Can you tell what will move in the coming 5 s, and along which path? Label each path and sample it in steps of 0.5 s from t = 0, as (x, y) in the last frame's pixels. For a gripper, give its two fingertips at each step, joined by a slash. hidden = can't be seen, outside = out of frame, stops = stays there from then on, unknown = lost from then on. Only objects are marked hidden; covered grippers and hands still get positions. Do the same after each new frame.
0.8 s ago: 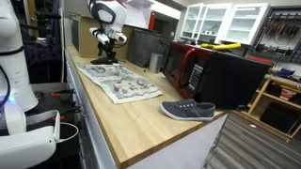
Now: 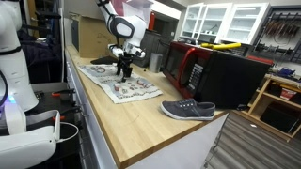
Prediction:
gripper: (123, 82)/(118, 75) (133, 85)/(129, 80) (137, 83)/(137, 81) (145, 79)/(145, 79) (149, 84)/(149, 84) (153, 87)/(153, 87) (159, 88)/(159, 88) (154, 72)/(152, 69) (135, 59)/(131, 54) (119, 59)/(115, 53) (118, 63)/(114, 56)

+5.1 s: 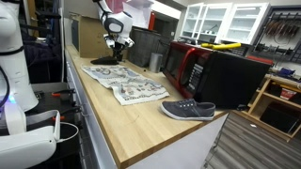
gripper: (117, 64)/(114, 58) (116, 68)/(114, 61) (118, 67)/(115, 60) (119, 69)/(117, 62) (120, 68)/(119, 61) (119, 66)/(118, 60) (121, 62)/(120, 56) (127, 55)/(125, 49) (130, 52)/(126, 46) (132, 48)/(124, 42) (134, 42)/(124, 37)

